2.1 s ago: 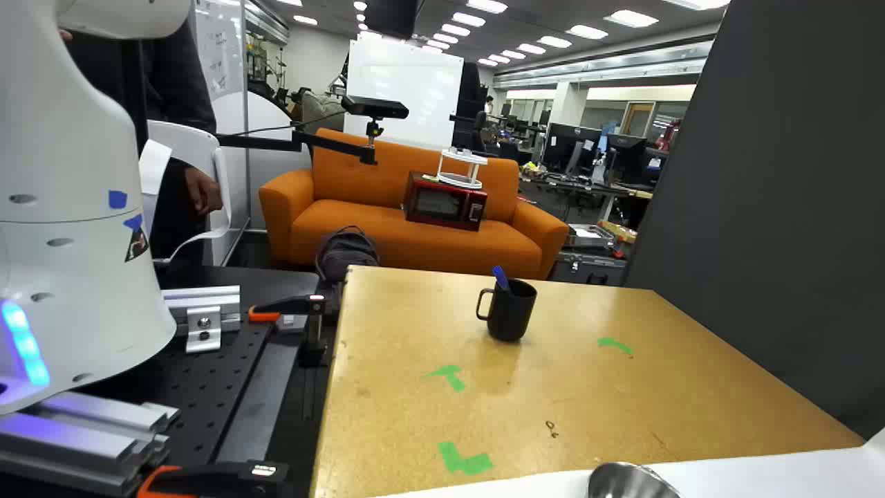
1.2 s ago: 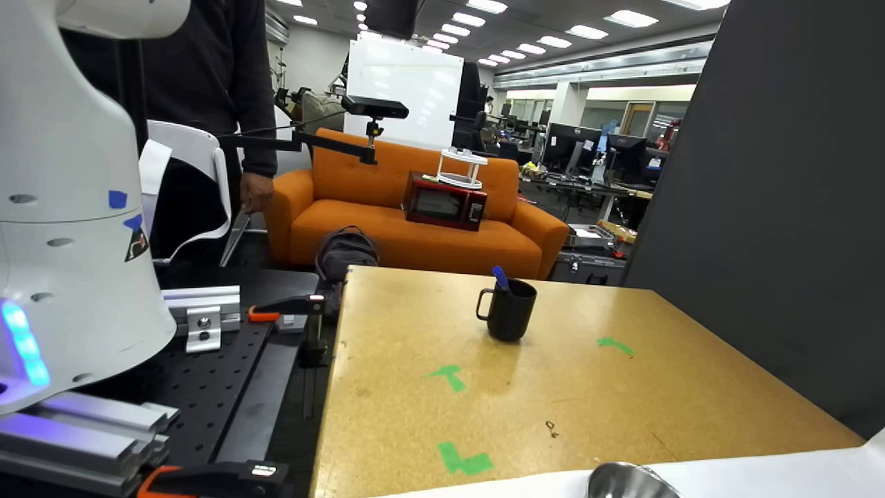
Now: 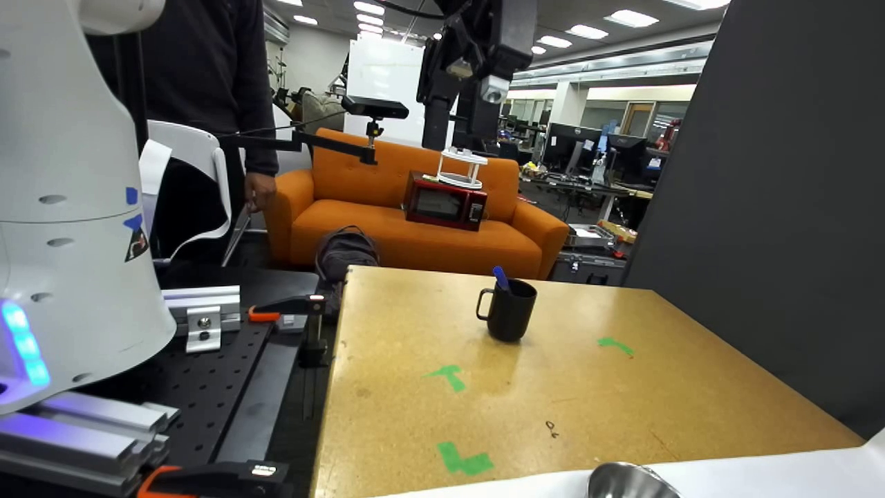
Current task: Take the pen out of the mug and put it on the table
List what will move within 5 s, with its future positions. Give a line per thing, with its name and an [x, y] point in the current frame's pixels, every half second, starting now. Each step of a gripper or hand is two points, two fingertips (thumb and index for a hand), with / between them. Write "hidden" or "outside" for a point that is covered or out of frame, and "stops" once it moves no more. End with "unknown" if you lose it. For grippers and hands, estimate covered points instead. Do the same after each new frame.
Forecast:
human hand on the left: outside outside [199, 0]/[225, 11] [207, 0]/[246, 14] outside outside outside outside outside outside outside
gripper: [487, 136]/[438, 148] [486, 137]/[435, 149] [470, 173]/[413, 175] [486, 189]/[428, 193] [493, 194]/[436, 198] [493, 195]/[437, 200] [500, 224]/[449, 223] [522, 257]/[474, 253] [523, 283]/[481, 276] [513, 281]/[495, 278] [509, 280]/[502, 279]

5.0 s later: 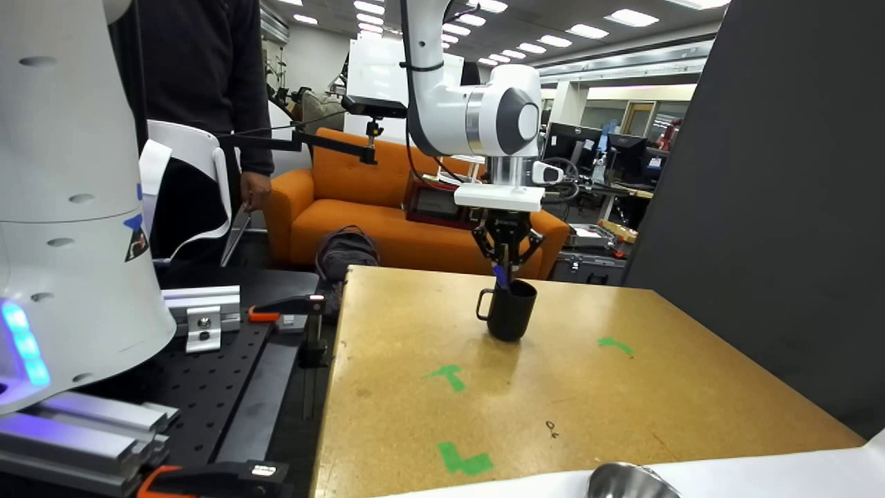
blue-capped pen: [510, 295] [515, 269] [499, 279] [501, 282] [501, 282] [501, 282] [501, 282] [499, 278] [498, 275] [501, 273] [516, 262]
black mug: [509, 310] [509, 310] [509, 310] [509, 310] [509, 310] [509, 310] [509, 310] [502, 299] [496, 289] [495, 287] [504, 293]
gripper: [509, 280]/[502, 279] [521, 256]/[514, 255] [543, 217]/[534, 217] [521, 237]/[492, 236] [502, 241]/[456, 237] [506, 254]/[461, 249] [500, 270]/[469, 265] [495, 267]/[482, 265] [495, 266]/[486, 264] [498, 264]/[490, 263] [507, 258]/[498, 257]

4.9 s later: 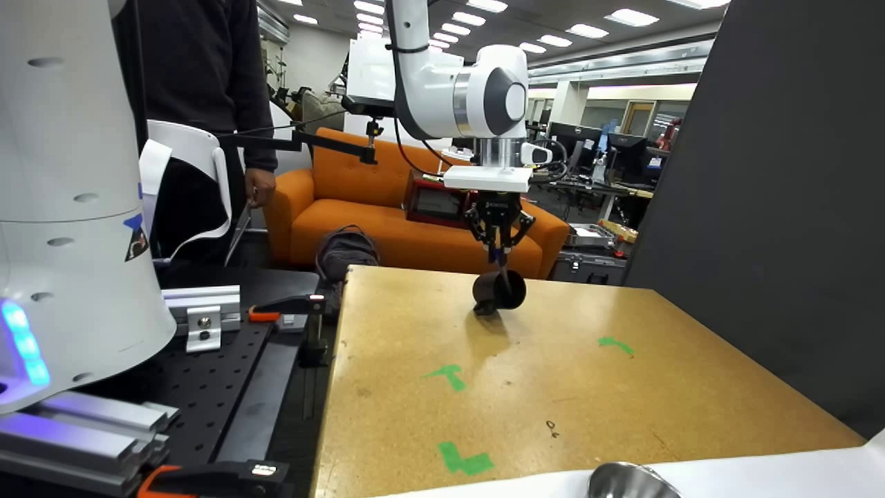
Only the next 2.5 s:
blue-capped pen: [505, 273] [543, 238] [543, 257] [524, 292] [504, 327] [491, 350]
black mug: [499, 290] [517, 300] stops
gripper: [502, 263]/[493, 261] [545, 223]/[535, 223] [539, 243]/[529, 243] [513, 294]/[503, 292] [489, 332]/[478, 328] [480, 335]/[448, 320]

